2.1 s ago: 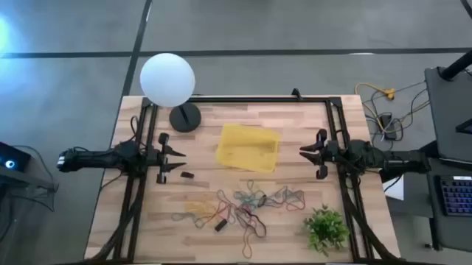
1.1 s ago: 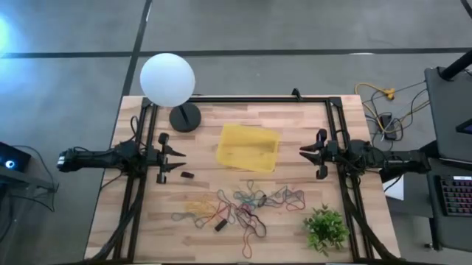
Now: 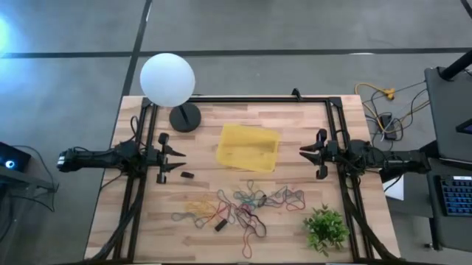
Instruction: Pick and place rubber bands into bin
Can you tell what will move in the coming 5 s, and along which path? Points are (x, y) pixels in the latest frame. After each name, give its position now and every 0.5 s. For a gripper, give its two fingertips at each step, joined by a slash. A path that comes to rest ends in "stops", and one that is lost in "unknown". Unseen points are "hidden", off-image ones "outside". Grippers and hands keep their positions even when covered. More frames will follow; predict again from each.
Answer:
small black USB stick: (187, 175) (187, 175) (187, 175) (187, 175) (187, 175) (187, 175) (187, 175) (187, 175) (188, 175) (190, 175) (208, 170)
robot's left gripper: (188, 158)/(187, 164) (187, 158)/(187, 164) (184, 160)/(183, 166) (186, 161)/(184, 166) (190, 172)/(189, 177) (198, 166)/(198, 171) (187, 169)/(187, 174) (183, 171)/(184, 176) (183, 171)/(184, 176) (184, 174)/(184, 174) (204, 167)/(204, 167)
robot's right gripper: (298, 153)/(299, 150) (300, 151)/(300, 148) (300, 150)/(300, 148) (292, 156)/(291, 153) (277, 163)/(276, 159) (279, 167)/(277, 157) (287, 170)/(285, 160) stops

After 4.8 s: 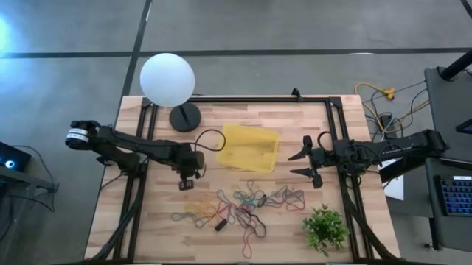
small black USB stick: (198, 175) (229, 158) (240, 150) (241, 158) (243, 163) stops
robot's left gripper: (194, 171)/(194, 171) (226, 154)/(226, 154) (236, 146)/(236, 146) (238, 140)/(240, 146) (229, 155)/(229, 162) (215, 171)/(215, 179) (210, 169)/(210, 176) (207, 166)/(207, 173) stops
robot's right gripper: (289, 171)/(287, 161) (289, 171)/(287, 161) (289, 171)/(287, 161) (289, 171)/(287, 161) (285, 174)/(283, 165) (272, 197)/(267, 188) (266, 214)/(263, 205) (264, 212)/(261, 204) (264, 208)/(263, 205) (264, 207)/(263, 204) (265, 211)/(263, 205)

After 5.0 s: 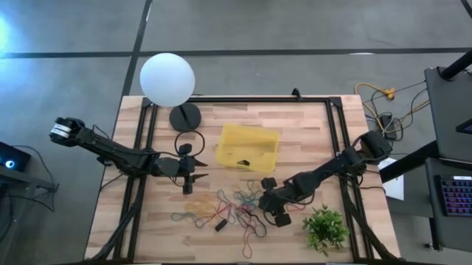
black and silver USB stick: hidden hidden (260, 200) (265, 182) (260, 148) (255, 160) stops
robot's left gripper: (207, 166)/(208, 173) (207, 166)/(208, 173) (207, 166)/(208, 173) (207, 166)/(208, 173) (207, 166)/(208, 173) (209, 177)/(207, 184) (217, 186)/(215, 193) (215, 184)/(213, 191) stops
robot's right gripper: (265, 211)/(263, 205) (264, 207)/(262, 201) (263, 204)/(263, 204) (263, 180)/(263, 180) (261, 152)/(261, 151) (259, 167)/(258, 159) (254, 203)/(252, 196) (246, 215)/(243, 209) (241, 212)/(239, 206) stops

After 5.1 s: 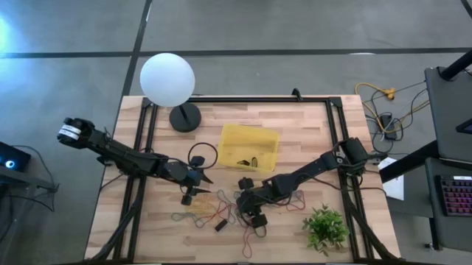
black rubber band: (251, 222) (251, 222) (251, 215) (251, 199) (250, 182) (250, 155) (248, 150) (248, 152) stops
robot's left gripper: (213, 184)/(211, 191) (213, 184)/(211, 191) (213, 184)/(211, 191) (213, 184)/(211, 191) (213, 184)/(211, 191) (212, 184)/(210, 191) (212, 184)/(210, 191) (213, 184)/(211, 192) (215, 203)/(212, 210) (216, 215)/(214, 221) (219, 219)/(219, 225)
robot's right gripper: (241, 211)/(240, 206) (242, 210)/(241, 207) (242, 207)/(241, 207) (241, 203)/(241, 203) (247, 167)/(247, 167) (250, 138)/(250, 138) (253, 141)/(253, 141) (250, 152)/(251, 146) (254, 173)/(252, 166) (266, 172)/(265, 166) (275, 171)/(275, 165)

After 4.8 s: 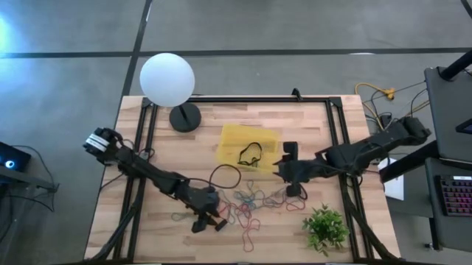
black rectangular USB stick: (221, 225) (221, 225) (221, 225) (221, 225) (221, 225) (221, 225) (224, 219) (227, 213) (232, 199) (246, 155) (247, 148)
robot's left gripper: (219, 218)/(218, 225) (221, 221)/(221, 228) (222, 220)/(223, 227) (218, 221)/(220, 228) (215, 227)/(217, 234) (216, 225)/(219, 231) (219, 226)/(220, 229) (222, 230)/(222, 230) (237, 194)/(237, 194) (246, 156)/(246, 156) (246, 150)/(246, 150)
robot's right gripper: (274, 172)/(273, 166) (277, 170)/(277, 164) (279, 176)/(278, 171) stops

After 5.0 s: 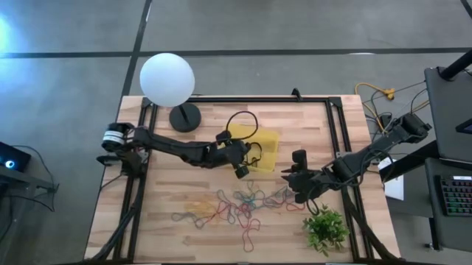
gray rubber band: (278, 197) (278, 197) (278, 197) (278, 197) (278, 197) (278, 197) (279, 194) (280, 181) (270, 162) (258, 149) (253, 150)
robot's left gripper: (246, 150)/(246, 150) (245, 148)/(247, 153) (238, 158)/(240, 164) (227, 192)/(228, 199) (220, 194)/(222, 201) (220, 194)/(221, 201) (220, 194)/(221, 200) (219, 194)/(221, 200) (218, 191)/(220, 197) stops
robot's right gripper: (282, 175)/(282, 172) (282, 175)/(282, 172) (282, 183)/(281, 180) (284, 186)/(284, 184) (283, 190)/(281, 184) (283, 187)/(282, 183) (282, 183)/(282, 183) (279, 176)/(279, 176) (269, 151)/(269, 151) (256, 139)/(256, 139) (252, 150)/(252, 148)

